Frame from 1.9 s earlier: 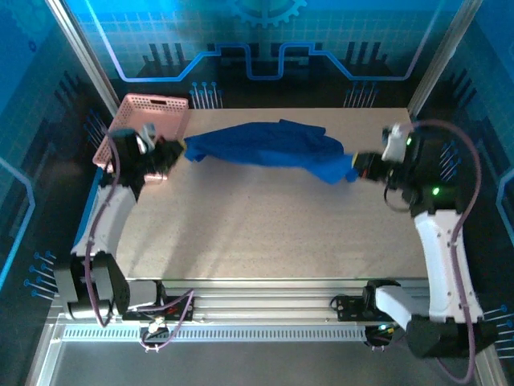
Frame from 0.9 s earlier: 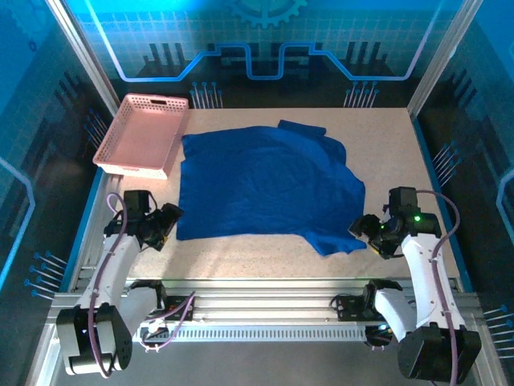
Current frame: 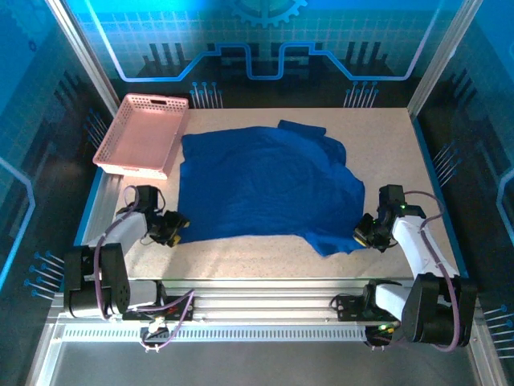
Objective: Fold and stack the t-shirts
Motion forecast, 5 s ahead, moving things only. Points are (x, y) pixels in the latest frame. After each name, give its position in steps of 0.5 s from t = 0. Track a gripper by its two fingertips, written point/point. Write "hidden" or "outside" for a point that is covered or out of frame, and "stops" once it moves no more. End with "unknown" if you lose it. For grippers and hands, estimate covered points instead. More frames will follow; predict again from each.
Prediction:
blue t-shirt: (271, 185) (269, 187) (267, 189) (266, 190) (266, 190) (266, 190) (265, 181) (265, 177) (264, 173) stops
robot's left gripper: (179, 237)/(186, 226) (170, 247)/(182, 230) (175, 252)/(181, 243) (176, 250)/(177, 249) (177, 249)/(177, 248) (182, 241)/(182, 241) (184, 199)/(184, 199) (176, 196)/(177, 195) (178, 196)/(178, 195) (179, 194)/(179, 193) (181, 183)/(192, 169)
robot's right gripper: (358, 239)/(358, 239) (357, 237)/(357, 238) (355, 241)/(368, 251) (352, 243)/(363, 252) (355, 241)/(356, 242) (356, 238)/(356, 238) (352, 196)/(352, 197) (350, 176)/(351, 176) (348, 165)/(348, 166) (341, 156)/(341, 156) (324, 141)/(334, 144)

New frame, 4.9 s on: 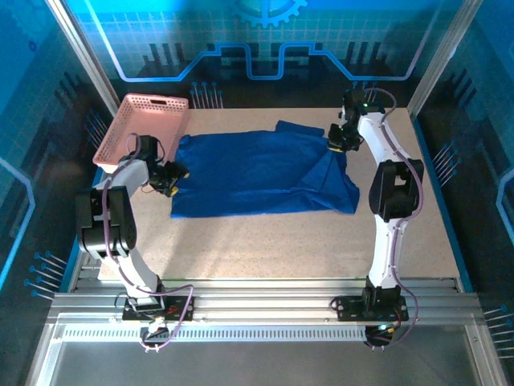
blue t-shirt: (264, 171) (264, 171) (264, 172) (264, 173) (265, 178) (266, 183) stops
robot's left gripper: (177, 188)/(186, 177) (196, 178)/(209, 163) (204, 205)/(213, 195) (194, 210)/(203, 202) (195, 224)/(206, 215) (197, 205)/(212, 189) (191, 177)/(213, 166) (187, 180)/(210, 169) (188, 189)/(210, 179) (186, 199)/(209, 189) (186, 215)/(208, 203)
robot's right gripper: (331, 148)/(333, 149) (331, 157)/(349, 161) (336, 204)/(346, 208) (354, 207)/(355, 207) (361, 220)/(365, 221) (325, 201)/(338, 206) (314, 209)/(324, 216) (315, 197)/(316, 198) (301, 184)/(302, 184) (289, 178)/(294, 180) (302, 172)/(318, 176)

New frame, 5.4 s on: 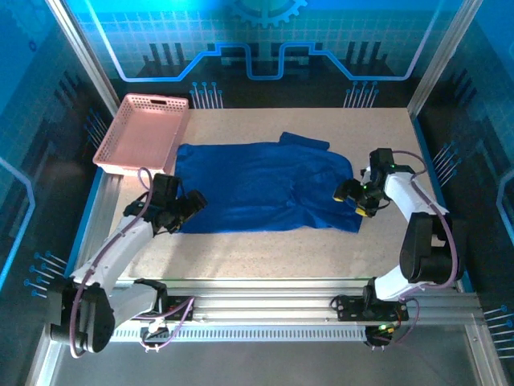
blue t-shirt: (266, 186) (267, 187) (273, 197) (274, 199) (276, 203) (278, 208) (280, 211) stops
robot's left gripper: (182, 219)/(201, 204) (190, 227)/(203, 215) (190, 242)/(203, 230) (194, 221)/(211, 205) (201, 229)/(218, 215) (207, 236)/(223, 223) (207, 220)/(226, 205) (202, 180)/(218, 165) (200, 187)/(215, 173) (197, 189)/(212, 175) (196, 191)/(211, 177)
robot's right gripper: (337, 199)/(356, 210) (337, 210)/(348, 217) (348, 222)/(361, 231) (351, 210)/(367, 221) (340, 218)/(356, 228) (348, 229)/(364, 239) (348, 200)/(366, 213) (344, 163)/(355, 170) (341, 162)/(351, 169) (338, 164)/(347, 170) (339, 168)/(343, 170)

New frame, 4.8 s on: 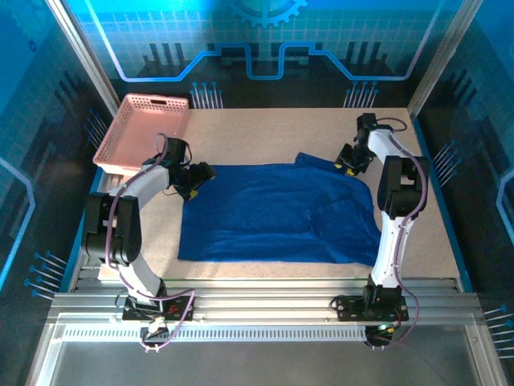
robot's left gripper: (197, 192)/(212, 177) (195, 191)/(210, 176) (195, 191)/(210, 177) (194, 188)/(210, 174) (192, 186)/(210, 172) (192, 186)/(209, 173) (192, 186)/(209, 172) (192, 185)/(209, 170) (189, 177)/(204, 162) (190, 173)/(203, 160) (196, 171)/(198, 169)
robot's right gripper: (338, 167)/(346, 172) (341, 163)/(342, 163) (339, 153)/(346, 158) (338, 166)/(345, 171) (338, 169)/(346, 175) (342, 167)/(342, 168) (342, 156)/(342, 156) (340, 148)/(341, 148) stops

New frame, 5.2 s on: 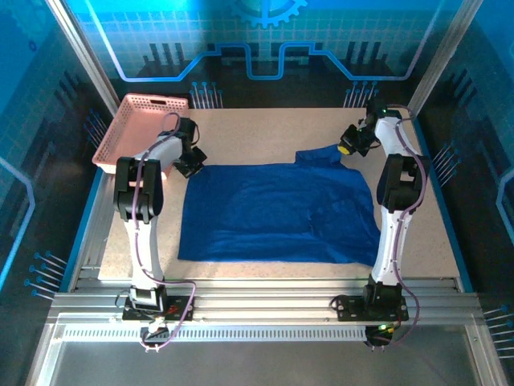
blue t-shirt: (281, 210) (282, 210) (282, 210) (282, 210) (282, 209) (283, 207) (283, 206) (282, 212) (282, 218) (282, 221) (282, 225)
robot's left gripper: (198, 171)/(198, 170) (203, 172)/(203, 172) (206, 172)/(206, 172) (206, 173)/(207, 172) (206, 172)/(207, 172) (204, 161)/(205, 161) (193, 164)/(193, 164) (187, 172)/(187, 172) (185, 186)/(185, 185) (185, 200)/(185, 200) (185, 211)/(185, 211)
robot's right gripper: (340, 150)/(340, 150) (341, 148)/(344, 152) (343, 148)/(348, 152) (345, 149)/(346, 150) (344, 143)/(344, 144) (343, 128)/(343, 129) (348, 128)/(349, 129) (359, 154)/(360, 155) (374, 182)/(374, 182) (375, 205)/(375, 205) (367, 223)/(367, 223)

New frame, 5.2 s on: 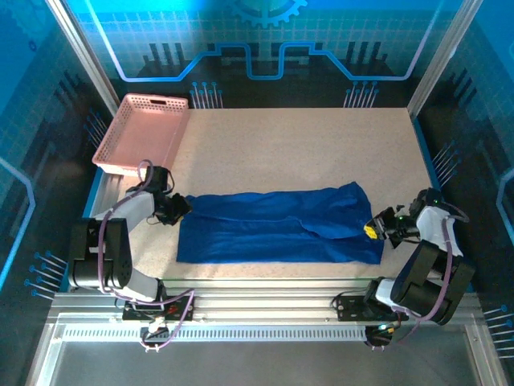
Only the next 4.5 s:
robot's left gripper: (182, 216)/(189, 210) (186, 204)/(199, 194) (194, 216)/(205, 208) (220, 202)/(235, 192) (235, 206)/(252, 200) (238, 211)/(256, 207) (263, 223)/(280, 220) (273, 225)/(291, 222) (291, 219)/(307, 216) (293, 225)/(308, 221)
robot's right gripper: (365, 229)/(365, 229) (367, 241)/(367, 241) (366, 239)/(372, 250) (327, 218)/(344, 225) (313, 234)/(328, 230) (320, 220)/(320, 220) (304, 225)/(304, 225) (307, 223)/(317, 226) (343, 223)/(354, 228) (343, 219)/(343, 219)

